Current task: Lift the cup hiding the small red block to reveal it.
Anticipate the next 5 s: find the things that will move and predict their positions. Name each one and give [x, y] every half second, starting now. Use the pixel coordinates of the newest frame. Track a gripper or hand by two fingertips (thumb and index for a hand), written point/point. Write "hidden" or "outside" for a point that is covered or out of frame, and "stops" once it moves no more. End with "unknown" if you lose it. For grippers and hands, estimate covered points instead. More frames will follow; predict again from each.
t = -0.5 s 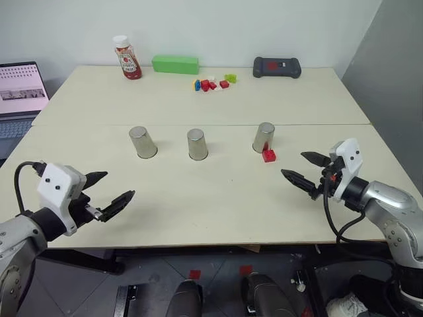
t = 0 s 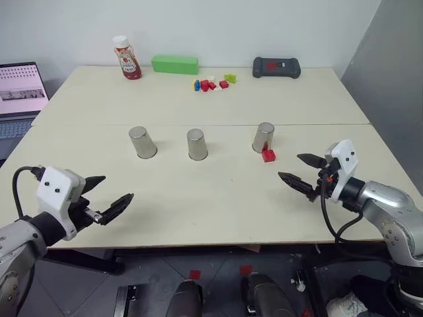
metal cup: [264, 137] [264, 137] [264, 137] [264, 137] [274, 148] [205, 147] [205, 149] [205, 149] [205, 149] [205, 149] [200, 143]
metal cup: [197, 145] [197, 145] [197, 145] [197, 145] [197, 145] [265, 145] stops
left gripper: [106, 177]/[133, 194] [106, 174]/[134, 192] [107, 171]/[135, 189] [108, 170]/[135, 188] [110, 170]/[137, 190] [113, 170]/[139, 189] [121, 164]/[147, 183] [160, 151]/[181, 168] [186, 142]/[204, 158] [199, 136]/[216, 152] [198, 131]/[214, 144]
right gripper: [297, 155]/[278, 172] [295, 154]/[276, 172] [293, 153]/[274, 171] [291, 154]/[274, 172] [291, 158]/[274, 176] [291, 158]/[274, 176] [274, 153]/[257, 174] [262, 161]/[249, 186] [263, 166]/[250, 191] stops
hand on the left: outside outside outside [276, 143]/[252, 128] [282, 156]/[261, 153] [213, 153]/[195, 153] outside outside outside outside outside
hand on the right: outside outside outside outside [204, 129]/[194, 119] [270, 155]/[257, 154] outside outside outside outside outside

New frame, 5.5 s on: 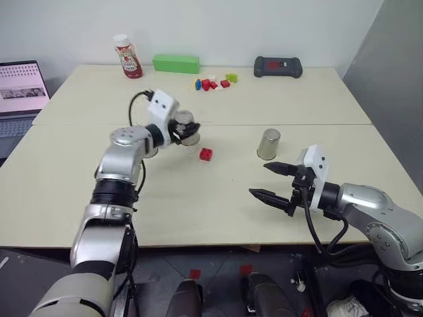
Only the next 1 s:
metal cup: [187, 128] [173, 146] [173, 147]
left gripper: [186, 116]/[200, 125] [172, 133]/[186, 141] [169, 130]/[188, 142]

